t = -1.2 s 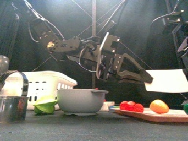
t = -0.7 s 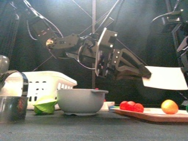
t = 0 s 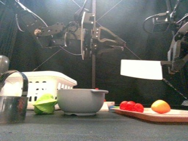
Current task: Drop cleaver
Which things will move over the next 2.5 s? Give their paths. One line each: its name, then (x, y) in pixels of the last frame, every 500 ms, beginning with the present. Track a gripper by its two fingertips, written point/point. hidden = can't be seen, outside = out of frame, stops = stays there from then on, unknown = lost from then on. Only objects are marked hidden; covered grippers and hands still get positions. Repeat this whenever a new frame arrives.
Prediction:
white-bladed cleaver with dark handle: (144, 69) (138, 78) (135, 83) (137, 94) hidden hidden
left gripper: (125, 45)/(123, 49) (116, 39)/(114, 44) (112, 35)/(110, 40) (112, 39)/(110, 44) (113, 43)/(111, 47) (113, 46)/(112, 50)
right gripper: (172, 72)/(170, 71) (159, 81)/(157, 79) (154, 87)/(152, 85) (155, 97)/(153, 96) (155, 100)/(152, 98) (155, 102)/(150, 99)

